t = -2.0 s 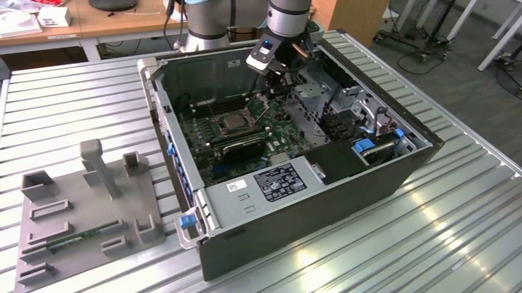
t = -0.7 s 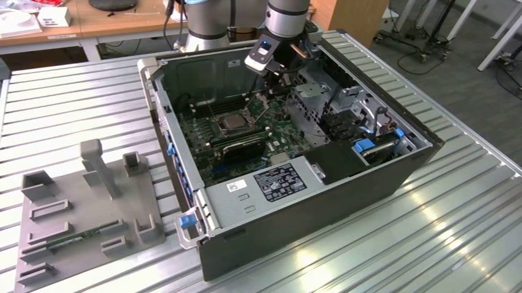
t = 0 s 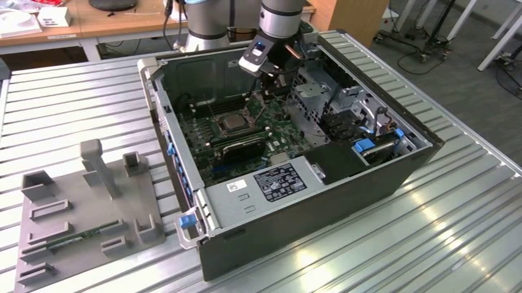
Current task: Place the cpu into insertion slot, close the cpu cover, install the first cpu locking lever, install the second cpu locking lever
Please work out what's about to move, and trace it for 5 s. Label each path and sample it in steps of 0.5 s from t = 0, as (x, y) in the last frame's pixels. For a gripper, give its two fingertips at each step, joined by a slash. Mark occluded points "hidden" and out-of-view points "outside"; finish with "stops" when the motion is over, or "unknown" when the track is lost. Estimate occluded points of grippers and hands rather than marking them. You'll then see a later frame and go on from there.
metal CPU socket cover: (254, 106) (251, 106) (248, 106) (245, 107) (238, 117) (234, 122) stops
gripper: (267, 101)/(267, 101) (262, 103)/(262, 102) (258, 104)/(258, 103) (255, 104)/(255, 104) (252, 105)/(252, 105) stops

